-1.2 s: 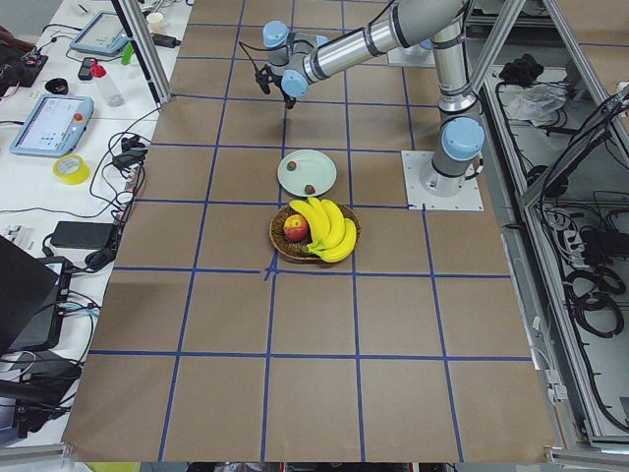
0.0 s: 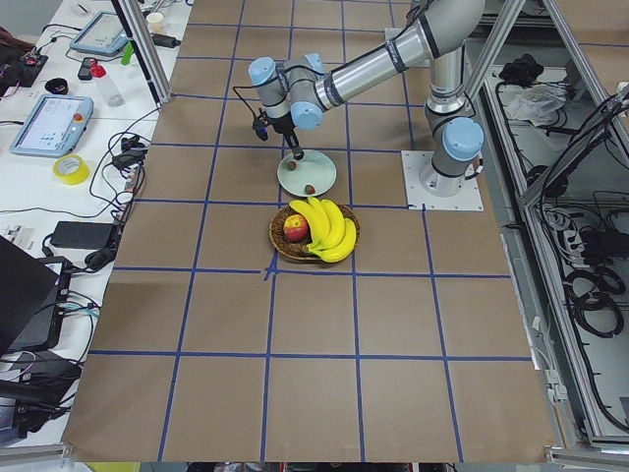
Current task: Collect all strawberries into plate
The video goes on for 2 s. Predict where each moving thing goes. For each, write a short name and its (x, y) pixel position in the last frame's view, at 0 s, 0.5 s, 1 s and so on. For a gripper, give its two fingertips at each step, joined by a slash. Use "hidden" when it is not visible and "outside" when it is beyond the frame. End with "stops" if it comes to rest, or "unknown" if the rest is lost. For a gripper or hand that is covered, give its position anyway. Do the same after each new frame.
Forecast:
red strawberry: (299, 155) (298, 169) (298, 182) (298, 189) (298, 189)
robot's left gripper: (300, 159)/(297, 154) (304, 167)/(301, 162) (296, 161)/(289, 147) (277, 132)/(272, 114) (273, 96)/(272, 77)

